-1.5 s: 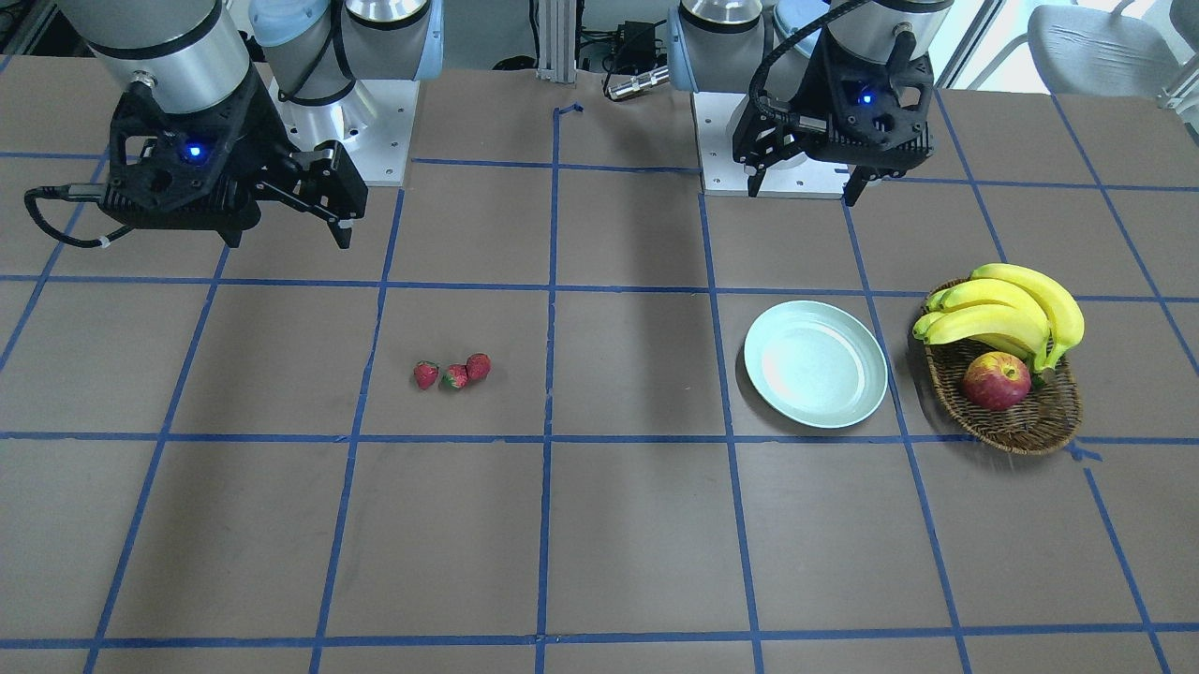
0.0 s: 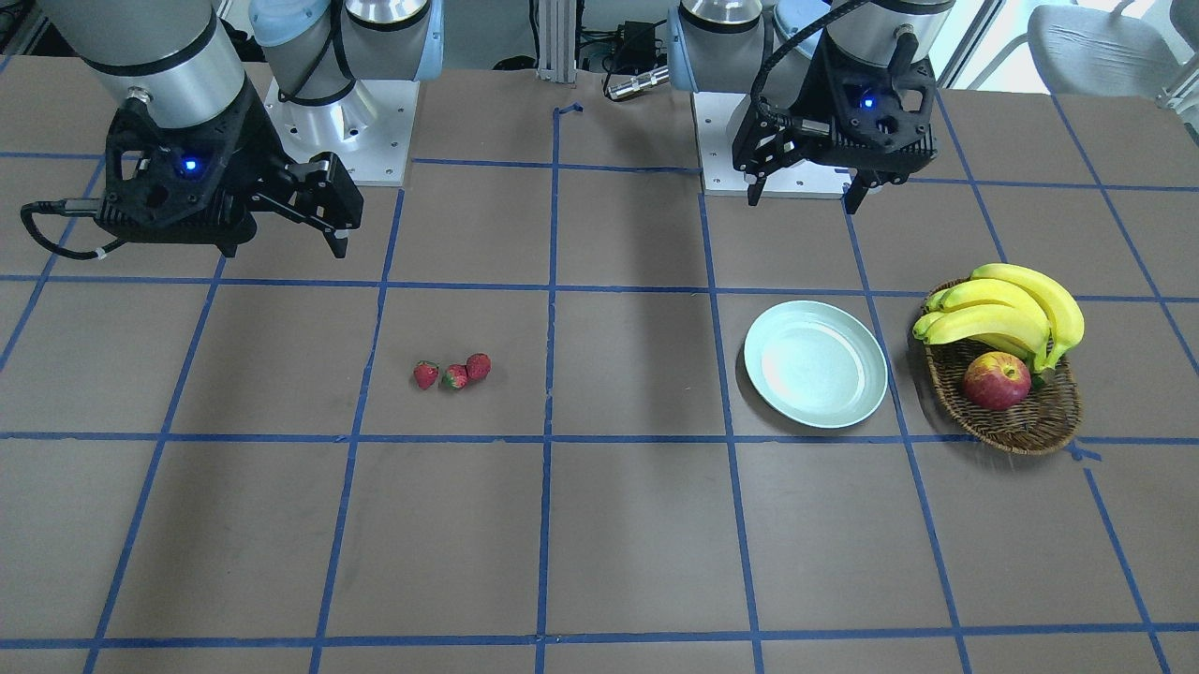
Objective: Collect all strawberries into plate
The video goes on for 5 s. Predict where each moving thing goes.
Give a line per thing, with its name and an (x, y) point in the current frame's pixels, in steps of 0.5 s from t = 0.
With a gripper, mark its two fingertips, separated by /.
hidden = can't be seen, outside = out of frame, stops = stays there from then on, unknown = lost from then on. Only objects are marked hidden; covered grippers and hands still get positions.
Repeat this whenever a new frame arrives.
red strawberry: (478, 367) (478, 367) (478, 367) (478, 367) (478, 367) (478, 367) (478, 367) (478, 367) hidden hidden (628, 389)
robot's left gripper: (844, 208)/(755, 201) (847, 204)/(758, 197) (845, 213)/(756, 206) (840, 220)/(753, 213) (838, 227)/(752, 221) (837, 233)/(751, 226) (847, 229)/(759, 223) (848, 231)/(760, 225) (847, 235)/(759, 229) stops
robot's right gripper: (339, 254)/(238, 253) (353, 289)/(260, 272) (442, 355)/(368, 323) (502, 378)/(445, 345) (503, 381)/(462, 338) (507, 388)/(470, 346) (499, 388)/(464, 348) (491, 379)/(474, 360) (499, 383)/(484, 367) (573, 374)/(557, 359) (637, 391)/(620, 377)

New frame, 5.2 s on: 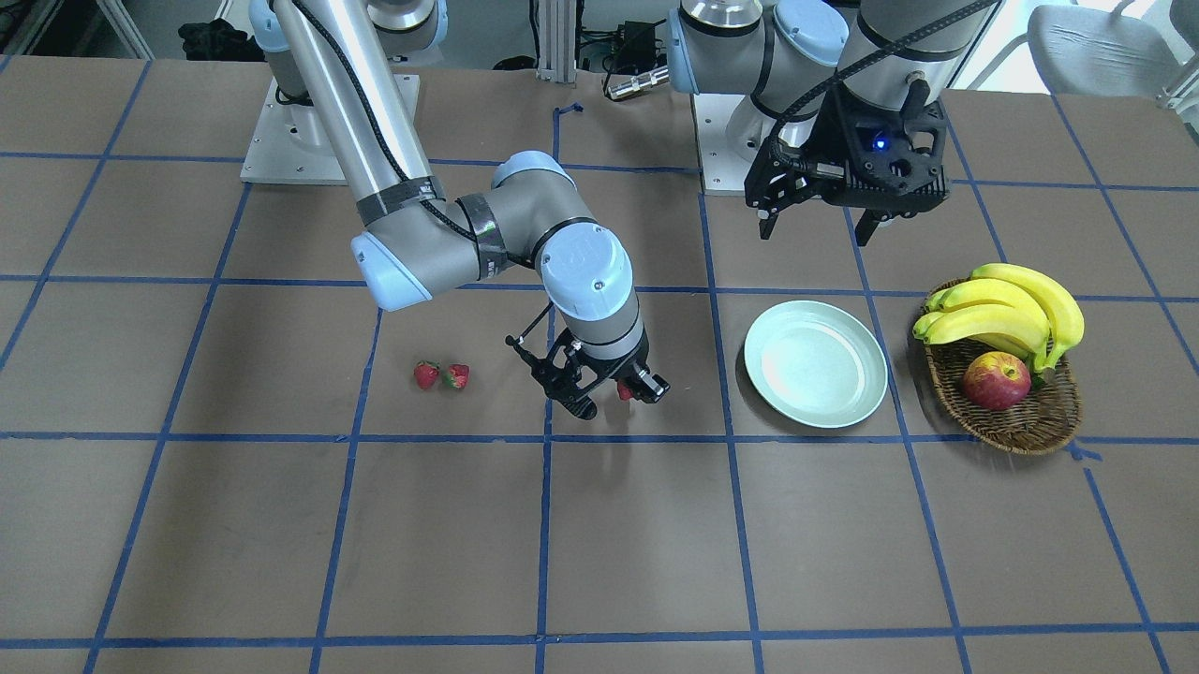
red strawberry: (455, 376) (455, 376) (455, 376) (455, 376) (455, 376) (454, 378) (452, 379) (460, 378) (480, 375) (513, 372) (559, 370)
robot's right gripper: (641, 395)/(624, 381) (646, 402)/(613, 373) (635, 410)/(587, 369) (556, 404)/(509, 357) (478, 384)/(441, 333) (473, 387)/(438, 340) (472, 389)/(440, 346) (465, 378)/(451, 359) (475, 382)/(463, 365) (559, 365)/(546, 349) (632, 365)/(619, 350)

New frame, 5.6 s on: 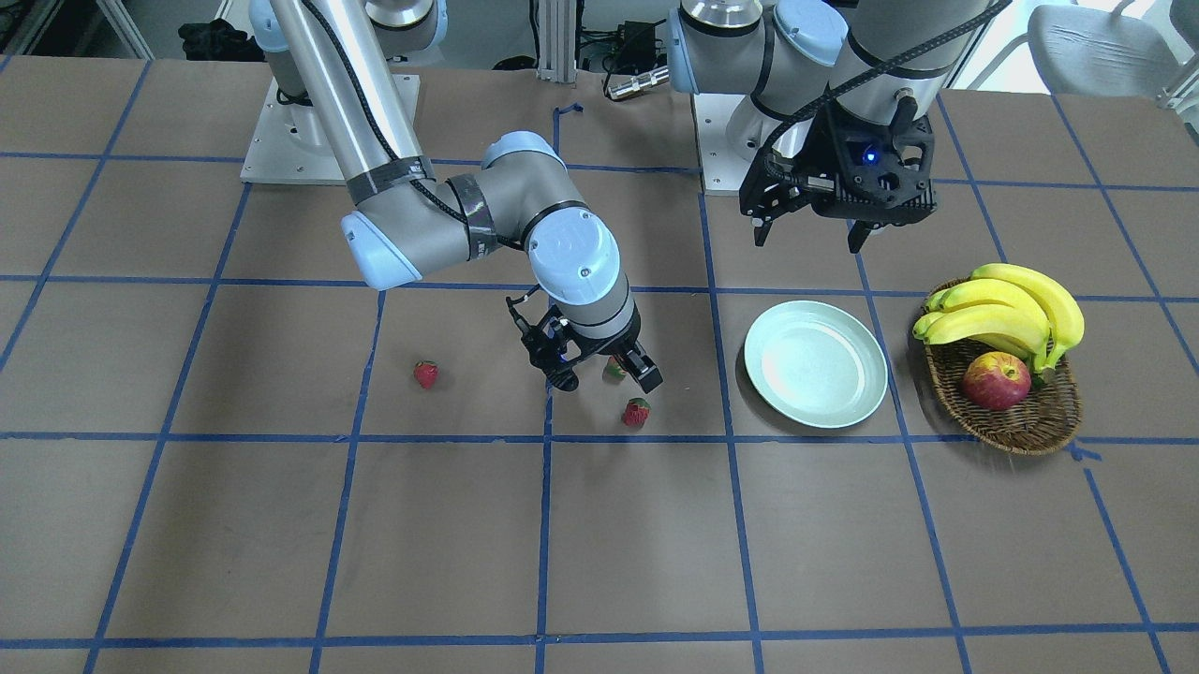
red strawberry: (425, 374) (425, 374) (425, 374) (425, 375) (424, 375) (424, 376) (471, 380) (570, 385) stops
robot's right gripper: (643, 379)/(611, 338) (604, 388)/(556, 347) (489, 372)/(428, 346) (442, 368)/(383, 352) (451, 382)/(397, 369) (437, 383)/(414, 378) (483, 387)/(464, 380) (584, 391)/(566, 381) (601, 396)/(583, 385) (610, 400)/(571, 376) (585, 404)/(538, 380)

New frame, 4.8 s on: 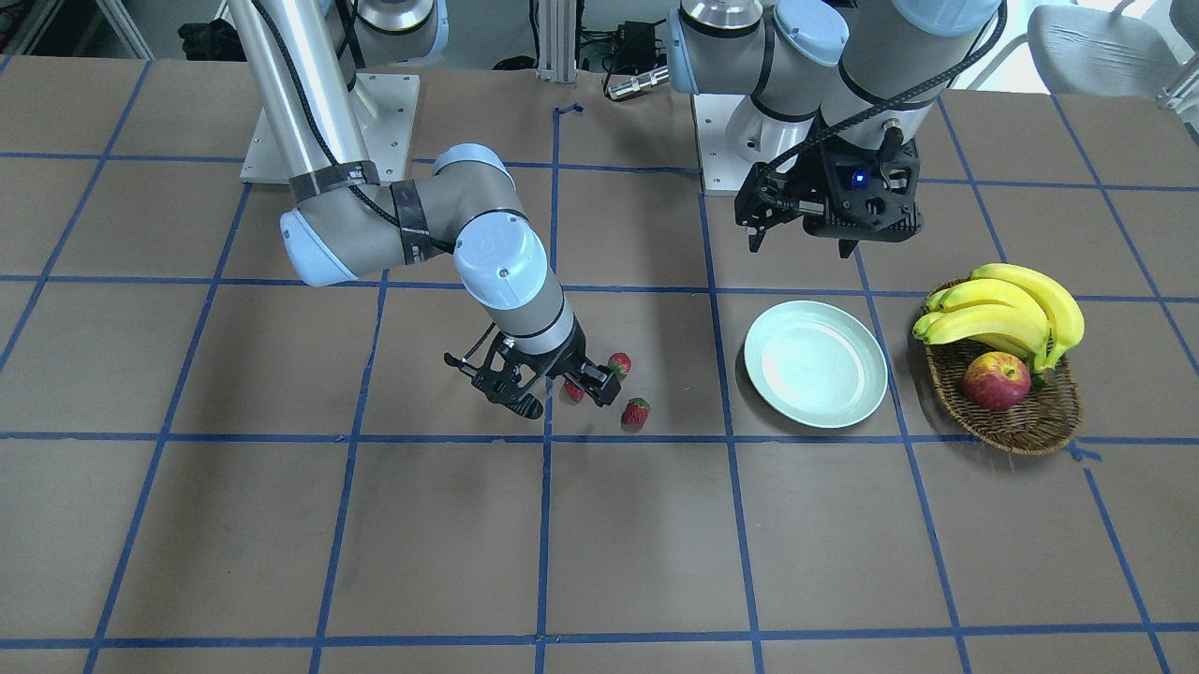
red strawberry: (635, 412) (635, 412) (635, 412) (635, 412) (635, 412) (635, 412) hidden hidden hidden hidden (856, 384)
robot's left gripper: (839, 253)/(756, 248) (833, 273)/(751, 270) (804, 333)/(731, 342) (743, 366)/(678, 379) (699, 378)/(636, 391) (672, 393)/(612, 405) (661, 413)/(611, 424) (649, 426)/(628, 430) (743, 422)/(721, 426) (848, 397)/(826, 399) (868, 385)/(839, 386)
robot's right gripper: (603, 402)/(560, 377) (522, 397)/(470, 374) (431, 333)/(361, 316) (405, 255)/(303, 254) (374, 247)/(268, 251) (331, 258)/(222, 259) (326, 257)/(218, 257) stops

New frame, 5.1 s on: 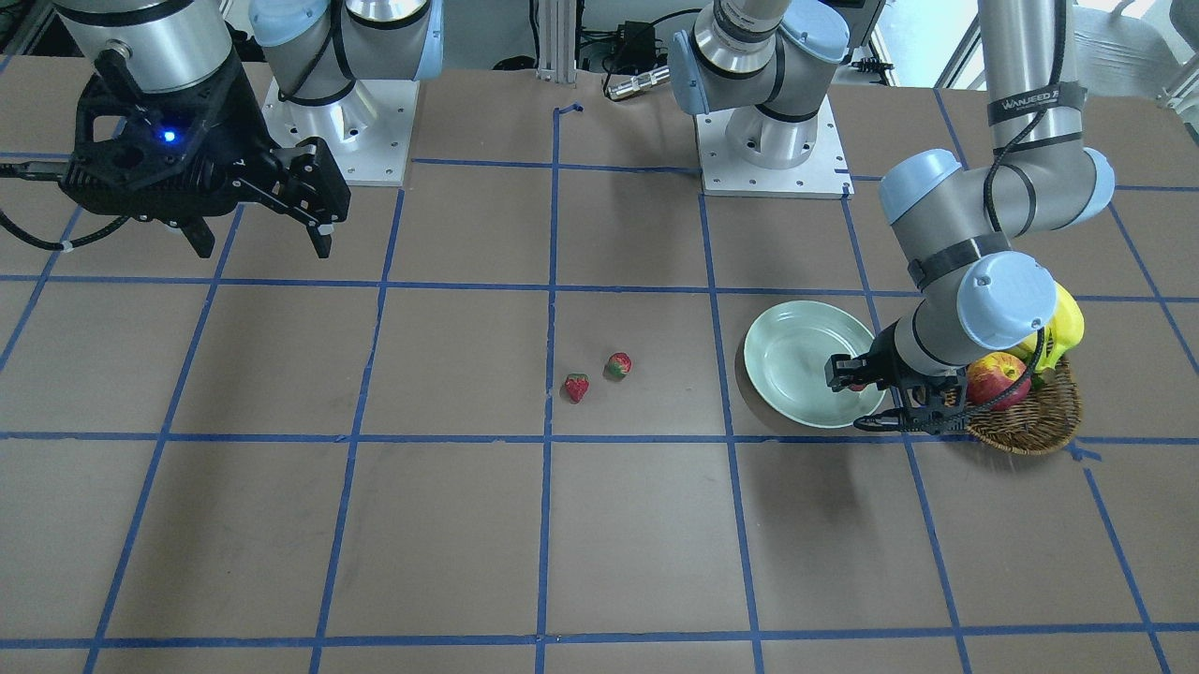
robot's left gripper: (873, 384)/(837, 385) (873, 380)/(807, 382) (783, 369)/(716, 374) (703, 360)/(638, 364) (670, 361)/(608, 362) (651, 364)/(599, 364) (638, 373)/(617, 373) (724, 392)/(701, 392) (815, 375)/(791, 374) (835, 363)/(810, 362) (846, 366)/(780, 362)

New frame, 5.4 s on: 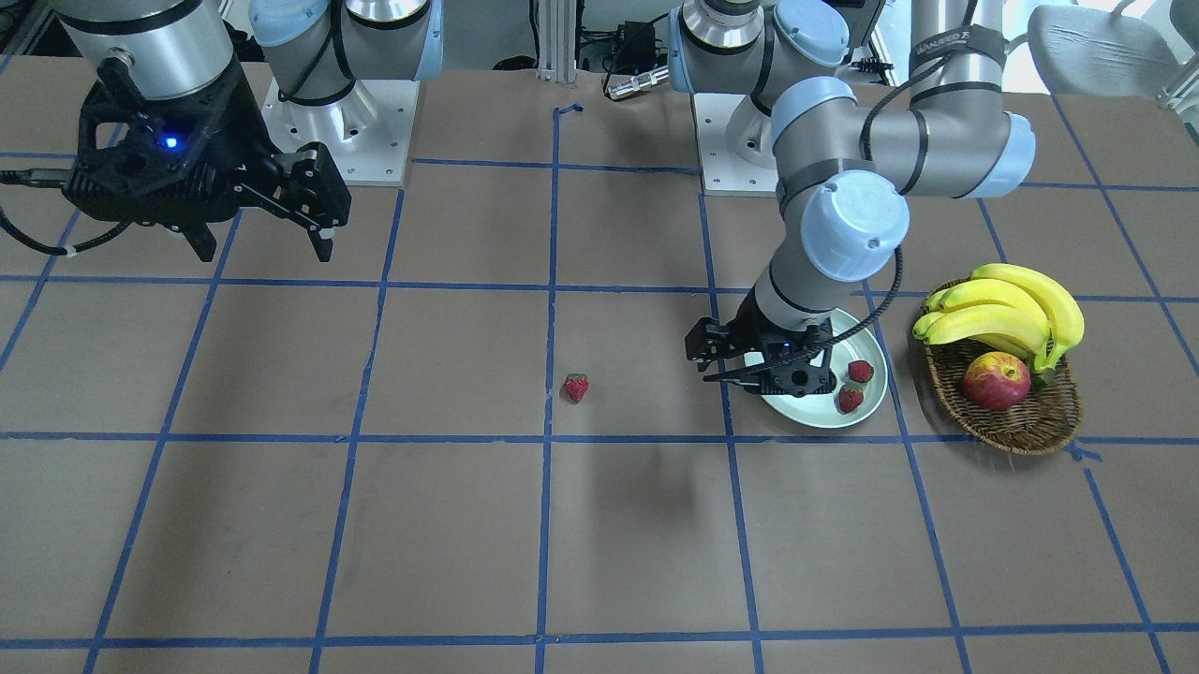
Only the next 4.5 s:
red strawberry: (575, 388) (575, 388) (576, 388) (584, 389) (671, 385) (759, 381) (824, 373) (815, 348) (809, 331) (809, 331)
robot's left gripper: (778, 365)/(711, 366) (660, 368)/(596, 371) (615, 375)/(555, 381) (602, 383)/(561, 389) (622, 402)/(600, 406) (758, 394)/(734, 397) (837, 369)/(814, 372) (859, 358)/(805, 363) (892, 342)/(819, 344) (877, 269)/(790, 263)

